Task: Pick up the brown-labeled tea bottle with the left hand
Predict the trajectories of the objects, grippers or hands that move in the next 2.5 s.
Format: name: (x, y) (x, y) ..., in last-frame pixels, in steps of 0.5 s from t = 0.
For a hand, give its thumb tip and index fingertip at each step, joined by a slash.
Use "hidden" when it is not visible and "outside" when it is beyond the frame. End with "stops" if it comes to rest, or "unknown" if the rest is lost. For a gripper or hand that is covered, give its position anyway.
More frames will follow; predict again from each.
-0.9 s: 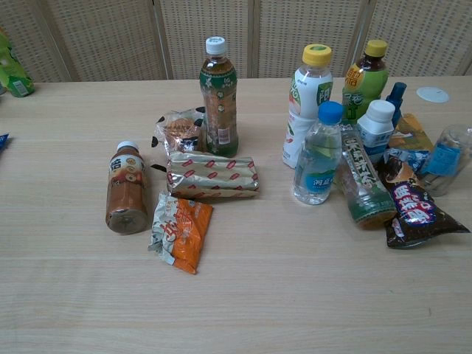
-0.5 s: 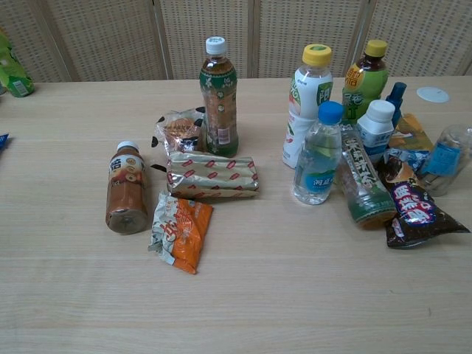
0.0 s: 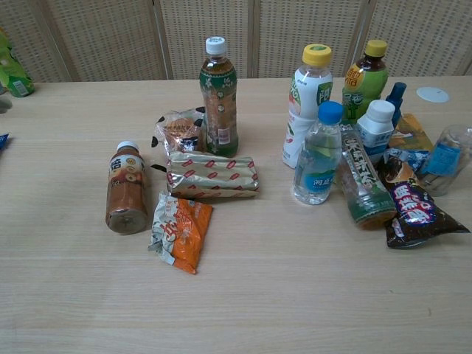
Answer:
brown-labeled tea bottle: (127, 189) (127, 189) (125, 190) (117, 193) (74, 123) hidden
left robot hand: outside (54, 197)/(116, 138) (93, 215)/(146, 166) (106, 213)/(139, 180) (78, 149)/(98, 106) outside

